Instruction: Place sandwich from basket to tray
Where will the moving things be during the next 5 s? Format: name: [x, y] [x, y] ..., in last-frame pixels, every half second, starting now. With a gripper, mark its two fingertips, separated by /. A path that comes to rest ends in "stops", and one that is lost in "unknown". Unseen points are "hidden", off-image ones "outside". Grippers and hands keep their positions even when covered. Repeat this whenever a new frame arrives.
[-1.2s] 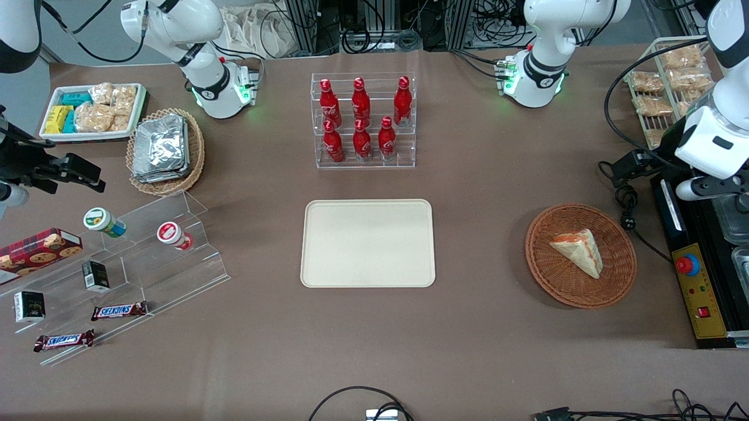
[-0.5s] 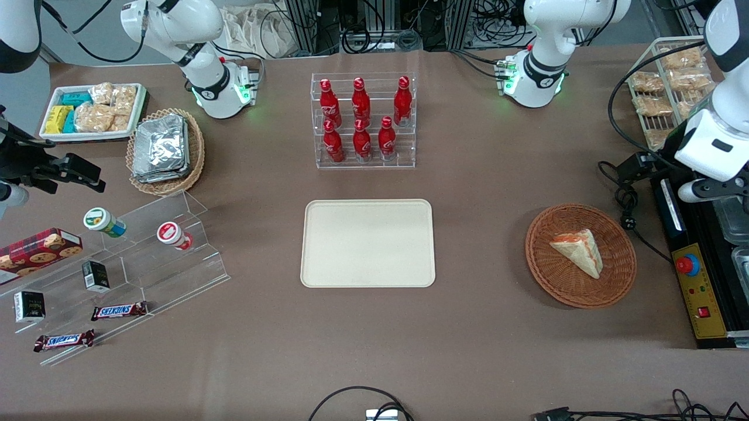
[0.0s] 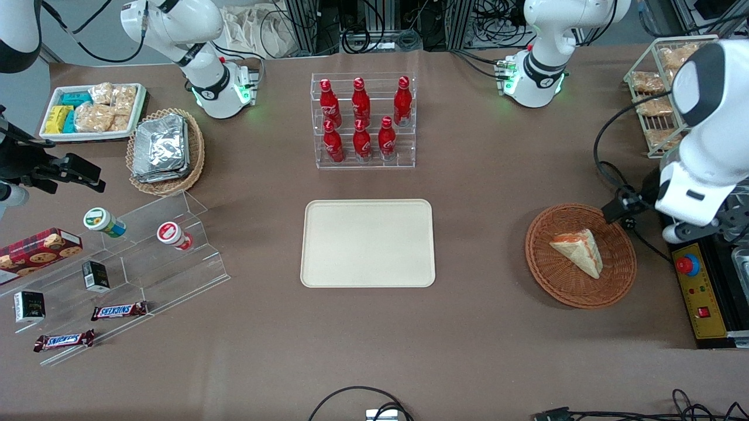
triangular sandwich: [579, 251] [579, 251] [579, 251] [579, 251] [579, 253] [578, 255] [587, 252] [605, 244] [566, 231] [504, 239] [446, 254]
gripper: [608, 221]/[649, 208] [584, 257]/[615, 238] [577, 257]/[601, 237] [570, 255]/[592, 234] [568, 254]/[585, 236] [573, 249]/[578, 243] [582, 245]/[586, 241] [606, 230]/[612, 228] [573, 211]/[581, 211] [499, 205]/[506, 206] [442, 231]/[449, 232]

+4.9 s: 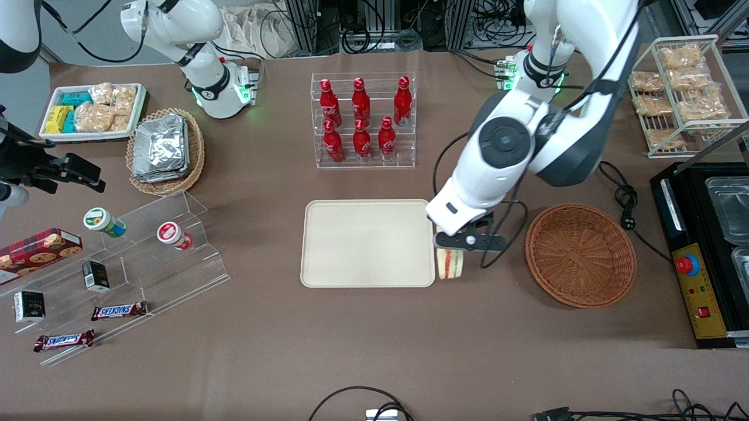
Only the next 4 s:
triangular sandwich: [449, 254] [425, 257] [417, 254] stops
gripper: [449, 229]/[455, 229] [421, 239]/[427, 239] [414, 236]/[420, 236] [413, 237]/[419, 237] [404, 237]/[426, 238] [399, 236]/[431, 237] [401, 244]/[435, 243] [486, 253]/[524, 250] [573, 213]/[615, 208]

